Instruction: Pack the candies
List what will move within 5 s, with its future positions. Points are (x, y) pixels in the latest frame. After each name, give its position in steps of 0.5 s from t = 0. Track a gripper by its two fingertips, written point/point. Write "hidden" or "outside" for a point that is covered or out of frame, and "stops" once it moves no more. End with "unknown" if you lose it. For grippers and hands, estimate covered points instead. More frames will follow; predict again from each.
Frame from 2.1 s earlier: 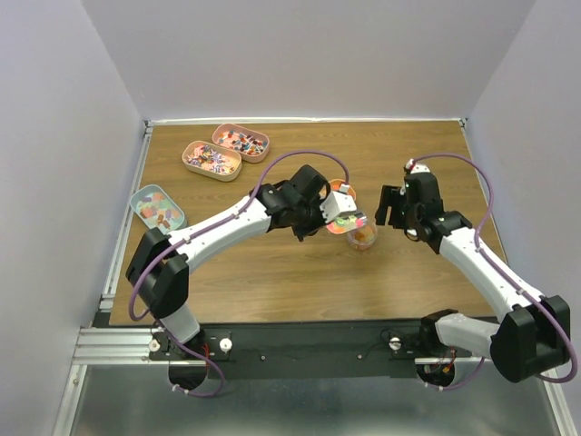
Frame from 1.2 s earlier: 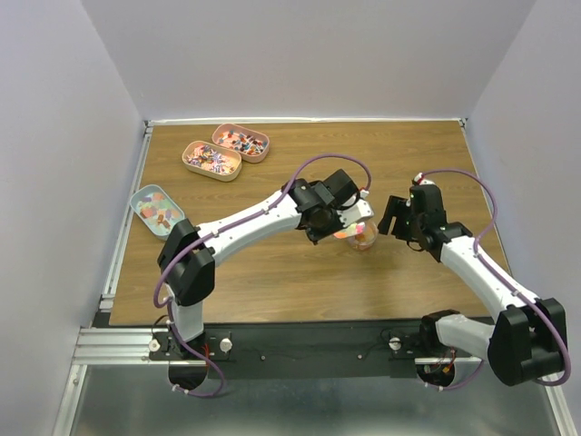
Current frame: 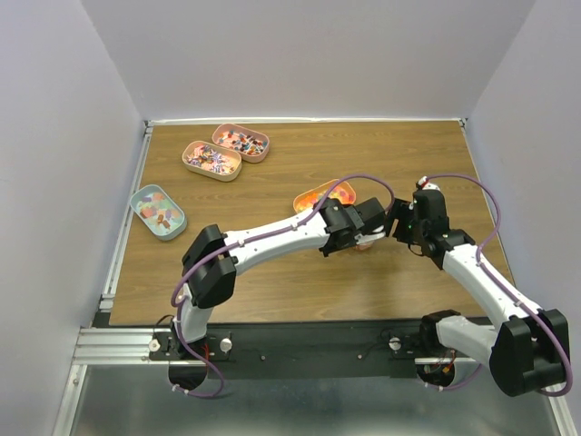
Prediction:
metal scoop: (356, 239) hidden hidden hidden hidden hidden (343, 230) (343, 228) stops

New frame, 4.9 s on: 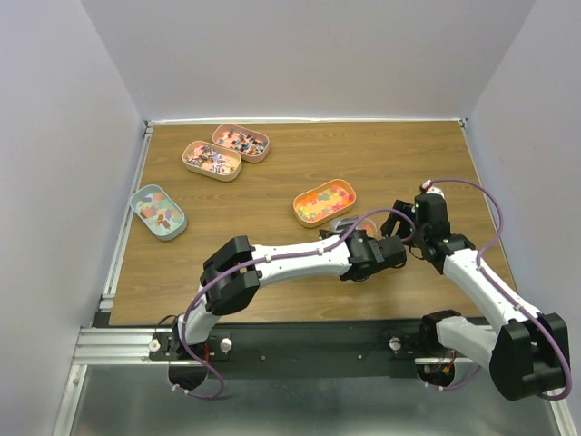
metal scoop: (342, 225) (341, 224) (303, 185) (280, 192) (294, 212) (325, 234) (327, 248) (330, 247) (329, 248) (326, 251) (323, 255)
robot's left gripper: (321, 233)/(321, 235) (320, 233)/(320, 234) (276, 209)/(277, 210) (261, 219)/(262, 220) (267, 236)/(269, 236) (302, 258)/(303, 259) (306, 270)/(307, 271) (308, 266)/(309, 267) (307, 268)/(308, 269) (307, 265)/(308, 266) (303, 269)/(304, 270)
robot's right gripper: (384, 226)/(406, 234) (385, 224)/(407, 231) (384, 214)/(406, 220) (378, 216)/(400, 221) (376, 217)/(398, 221) (376, 217)/(398, 221) (376, 218)/(398, 221) (376, 218)/(397, 222) (364, 222)/(383, 223) (354, 228)/(370, 228) (340, 234)/(348, 235)

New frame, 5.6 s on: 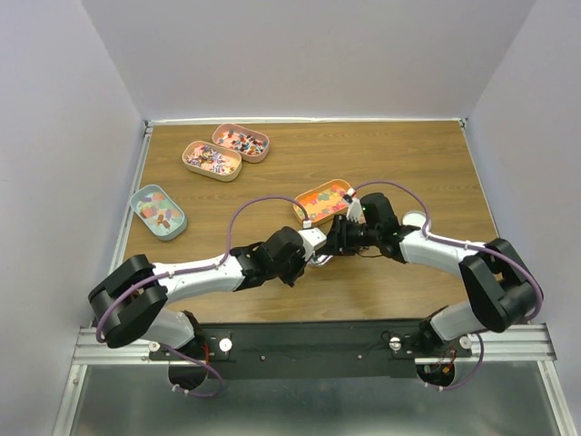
robot's right gripper: (316, 251)/(322, 252) (315, 253)/(323, 255) (313, 251)/(323, 253) (314, 247)/(325, 250) (319, 239)/(333, 244) (316, 254)/(328, 262) (322, 260)/(335, 267) (336, 271)/(351, 279) (326, 259)/(341, 267) (318, 271)/(327, 276) (318, 265)/(318, 265)

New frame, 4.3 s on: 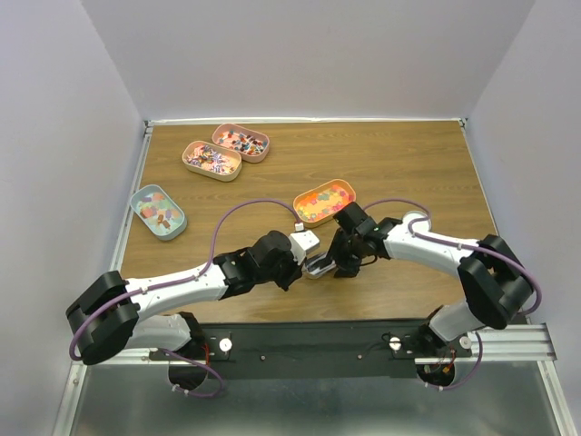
orange candy tray: (324, 203) (324, 203) (324, 203) (324, 203) (324, 203) (324, 203) (324, 203) (324, 203) (325, 202) (318, 204) (281, 200)
robot's left gripper: (301, 273)/(302, 274) (299, 272)/(300, 273) (282, 262)/(301, 278) (269, 257)/(296, 269) (263, 246)/(292, 256) (276, 199)/(302, 212) (300, 176)/(314, 189) (309, 183)/(317, 193) (317, 189)/(317, 189) (309, 193)/(309, 193) (267, 192)/(267, 192)
robot's right gripper: (321, 267)/(334, 274) (320, 269)/(320, 269) (317, 263)/(317, 263) (336, 268)/(336, 268) (329, 263)/(343, 269) (334, 248)/(360, 254) (355, 240)/(383, 244) (361, 244)/(390, 247) stops

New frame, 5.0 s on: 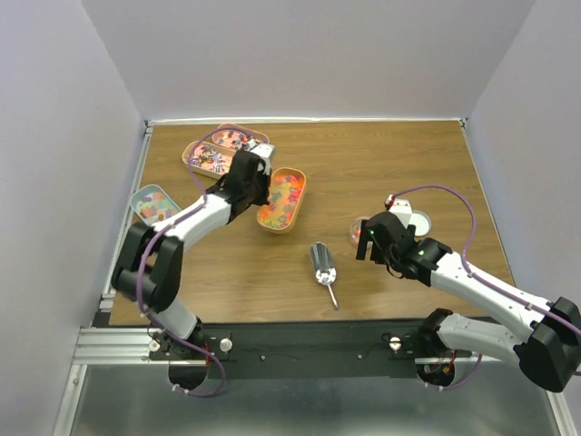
orange candy tray: (281, 200) (221, 189) (199, 182) (195, 183) (193, 189) (192, 190) stops
round jar lid: (417, 223) (417, 223) (417, 223) (417, 223) (417, 223) (417, 223) (417, 223) (417, 223) (418, 206) (354, 200) (343, 203)
robot's left gripper: (267, 192)/(267, 192) (196, 195)/(196, 195) (179, 185)/(179, 185) (176, 192)/(176, 192) (170, 202)/(179, 192) (158, 182)/(176, 165) (211, 176)/(239, 174) (224, 168)/(251, 172) (257, 175)/(281, 185) (307, 185)/(325, 198) (323, 204)/(331, 208)
robot's right gripper: (362, 247)/(391, 250) (360, 245)/(389, 248) (360, 245)/(389, 247) (362, 246)/(391, 249) (363, 247)/(391, 250) (363, 225)/(393, 229) (419, 215)/(439, 227) (428, 227)/(434, 232) (431, 213)/(431, 213) (365, 197)/(365, 197) (352, 200)/(352, 200)

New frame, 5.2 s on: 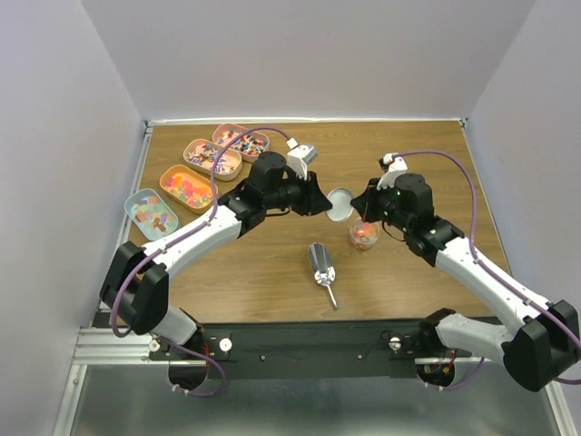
round jar lid: (340, 204) (340, 203) (331, 192) (339, 197) (342, 199) (345, 197) (345, 201) (341, 206) (347, 214) (359, 223) (364, 229)
robot's left gripper: (329, 203)/(332, 205) (329, 201)/(331, 202) (317, 190)/(319, 191) (325, 198)/(326, 200) (329, 196)/(330, 197) (335, 196)/(336, 197) (335, 200)/(336, 202) (332, 206)/(338, 213) (325, 207)/(343, 229) (302, 189)/(319, 206) (304, 198)/(320, 213)
robot's right gripper: (352, 201)/(352, 201) (348, 204)/(356, 202) (354, 196)/(381, 197) (367, 188)/(385, 202) (362, 185)/(370, 207) (355, 181)/(358, 206) (344, 191)/(346, 203) (343, 197)/(343, 199) (346, 204)/(347, 205) (358, 223)/(359, 224) (365, 227)/(365, 228)

